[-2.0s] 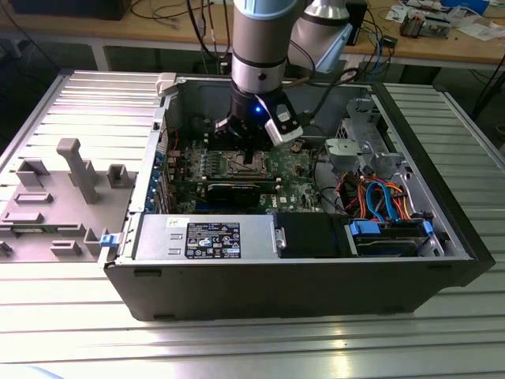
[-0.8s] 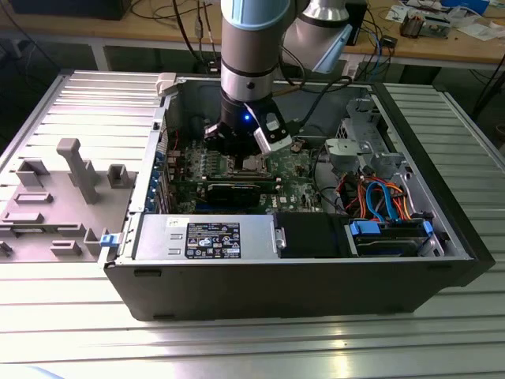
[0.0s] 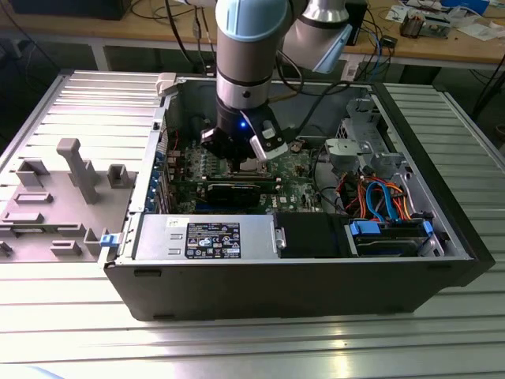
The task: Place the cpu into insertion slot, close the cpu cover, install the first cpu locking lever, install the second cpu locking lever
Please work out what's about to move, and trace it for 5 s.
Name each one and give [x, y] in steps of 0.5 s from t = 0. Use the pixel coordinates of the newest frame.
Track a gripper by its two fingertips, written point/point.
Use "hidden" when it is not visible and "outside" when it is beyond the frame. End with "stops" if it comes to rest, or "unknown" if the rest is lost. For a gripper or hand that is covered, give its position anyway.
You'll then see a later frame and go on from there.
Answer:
gripper: [236, 169]/[235, 169] [235, 170]/[235, 170] [235, 170]/[235, 170] [234, 169]/[234, 169] [233, 170]/[233, 170] [231, 172]/[231, 172] [231, 174]/[230, 174] [229, 176]/[229, 176] stops

